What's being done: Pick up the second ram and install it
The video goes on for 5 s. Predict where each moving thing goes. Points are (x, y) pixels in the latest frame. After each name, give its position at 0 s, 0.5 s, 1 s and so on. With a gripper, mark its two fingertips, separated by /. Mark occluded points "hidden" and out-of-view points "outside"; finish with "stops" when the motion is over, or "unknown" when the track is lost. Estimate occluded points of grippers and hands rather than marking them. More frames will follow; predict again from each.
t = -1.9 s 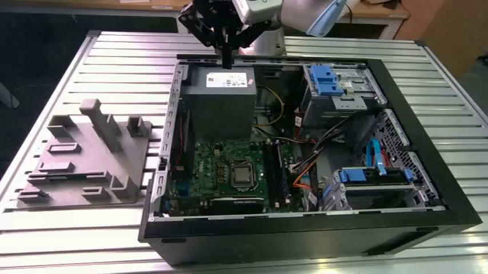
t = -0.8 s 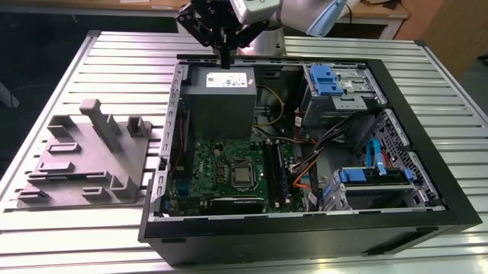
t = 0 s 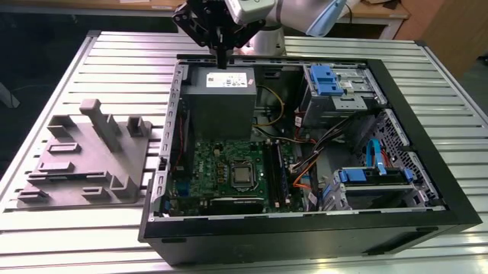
gripper: (223, 66)/(223, 66) (220, 66)/(220, 66) (216, 67)/(216, 67) (213, 67)/(213, 67) (209, 67)/(209, 67) (204, 67)/(203, 67) (197, 67)/(197, 67) (191, 67)/(191, 67) (186, 68)/(186, 68) (177, 68)/(177, 68) (170, 68)/(170, 68)

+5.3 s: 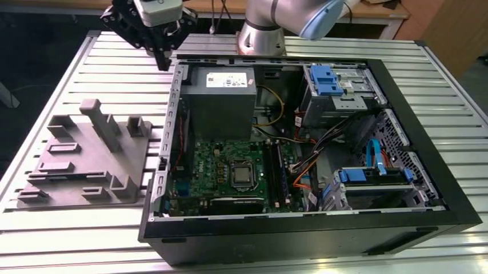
gripper: (166, 68)/(166, 68) (161, 68)/(160, 68) (157, 68)/(157, 68) (153, 68)/(153, 68) (150, 68)/(149, 68) (143, 68)/(143, 68) (136, 68)/(136, 68) (129, 68)/(129, 68) (123, 68)/(123, 68) (116, 69)/(116, 69) (111, 70)/(111, 70)

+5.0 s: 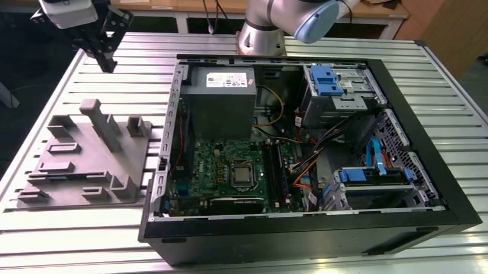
gripper: (111, 70)/(111, 70) (110, 70)/(109, 70) (109, 70)/(109, 70) (105, 71)/(105, 71) (100, 72)/(100, 72) (95, 74)/(95, 74) (91, 77)/(91, 77) (88, 79)/(88, 79) (85, 81)/(85, 81) (83, 83)/(83, 83) (80, 84)/(80, 84)

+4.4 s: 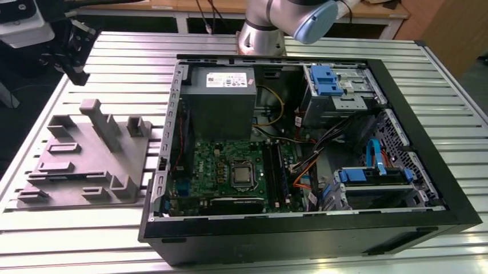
gripper: (83, 82)/(83, 82) (81, 84)/(81, 84) (79, 86)/(79, 86) (77, 88)/(77, 88) (75, 90)/(74, 90) (72, 92)/(72, 92) (70, 94)/(70, 94) (69, 98)/(69, 98) (67, 103)/(67, 103) (66, 107)/(66, 107) (65, 110)/(65, 110)

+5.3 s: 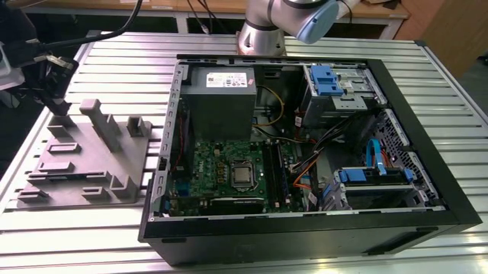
gripper: (65, 112)/(64, 112) (64, 114)/(64, 114) (63, 117)/(62, 117) (63, 119)/(63, 119) (65, 122)/(65, 122) (66, 125)/(66, 125) (66, 128)/(66, 128) (65, 131)/(65, 131) (64, 133)/(63, 133) (61, 135)/(61, 135) (59, 138)/(59, 138)

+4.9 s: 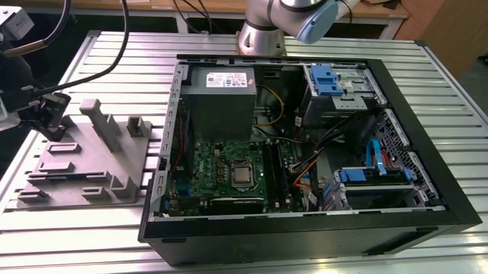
gripper: (59, 137)/(59, 137) (58, 140)/(58, 140) (58, 142)/(58, 142) (57, 145)/(57, 145) (56, 147)/(56, 147) stops

